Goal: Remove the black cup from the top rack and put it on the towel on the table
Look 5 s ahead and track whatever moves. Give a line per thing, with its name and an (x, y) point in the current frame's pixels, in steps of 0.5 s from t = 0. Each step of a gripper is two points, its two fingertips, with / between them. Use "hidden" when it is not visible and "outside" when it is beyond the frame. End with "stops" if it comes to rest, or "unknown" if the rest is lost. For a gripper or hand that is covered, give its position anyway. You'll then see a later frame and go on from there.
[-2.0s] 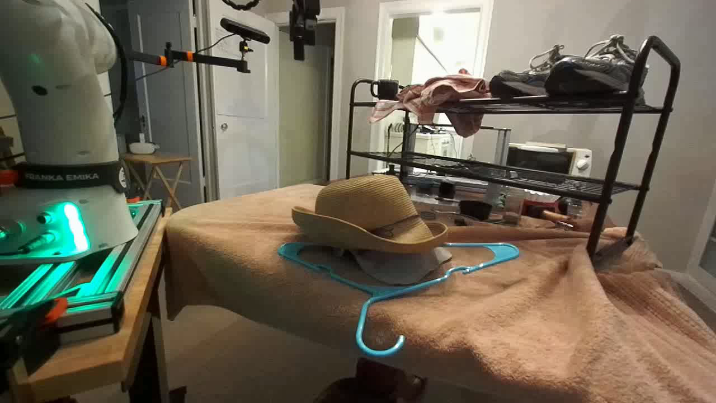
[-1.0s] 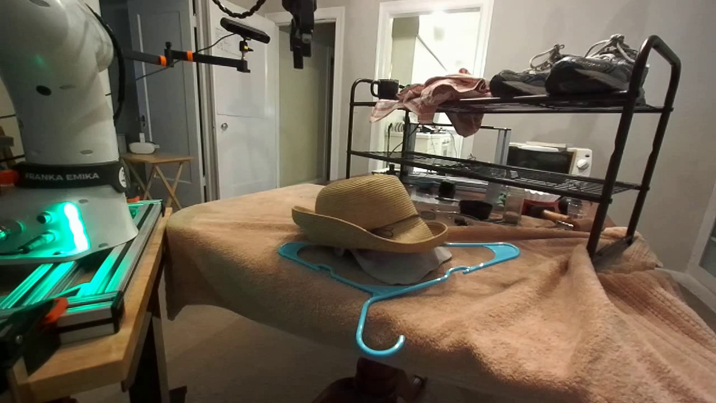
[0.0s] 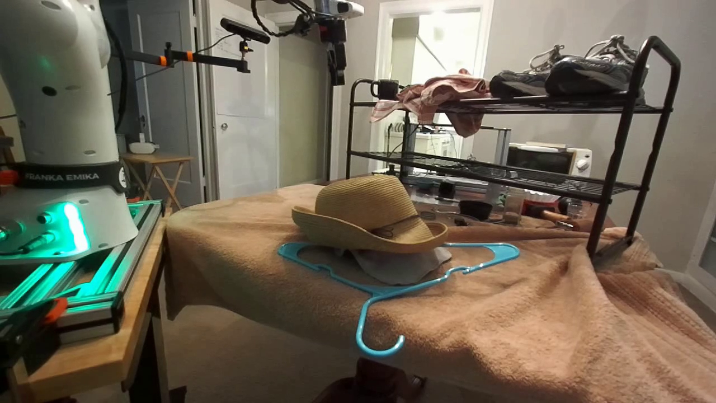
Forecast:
black cup: (386, 90) (386, 90) (386, 90) (386, 90) (386, 90) (386, 90) (386, 90) (386, 90) (385, 86) (382, 72) (379, 59)
gripper: (341, 85)/(335, 86) (352, 83)/(342, 83) (365, 83)/(353, 84) (366, 84)/(355, 84) (375, 92)/(363, 91) (379, 86)/(368, 87) (381, 81)/(371, 83) (380, 88)/(375, 89) (378, 86)/(376, 87) (379, 82)/(377, 83) (378, 56)/(376, 57)

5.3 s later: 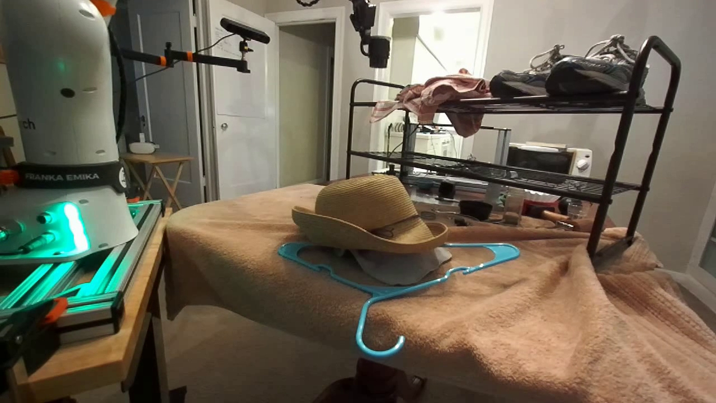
black cup: (377, 52) (373, 48) (358, 60) (345, 79) (341, 102) (336, 124) (330, 145) (323, 157) (323, 165) (326, 178) (327, 186)
gripper: (369, 44)/(367, 45) (367, 37)/(365, 39) (340, 56)/(340, 59) (335, 63)/(335, 65) (334, 80)/(334, 82) (327, 111)/(327, 111) (314, 140)/(315, 139) (310, 149)/(310, 148) (309, 154)/(310, 154) (311, 170)/(312, 169) (313, 180)/(313, 179)

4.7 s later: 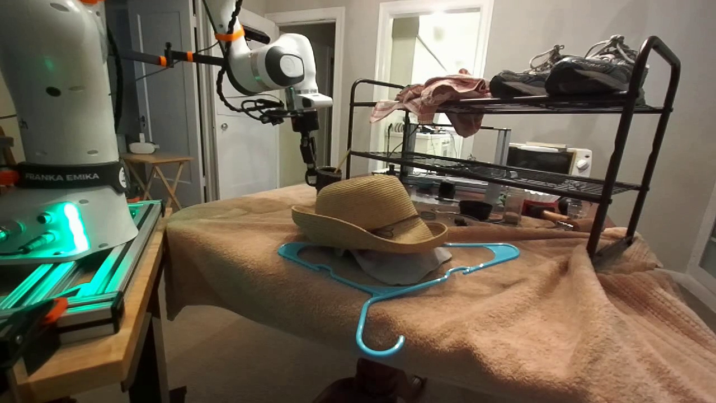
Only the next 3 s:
gripper: (312, 175)/(313, 174) (314, 181)/(314, 179) (314, 183)/(314, 181) (314, 183)/(313, 180) (309, 175)/(306, 169) (312, 139)/(306, 135) (316, 114)/(303, 107)

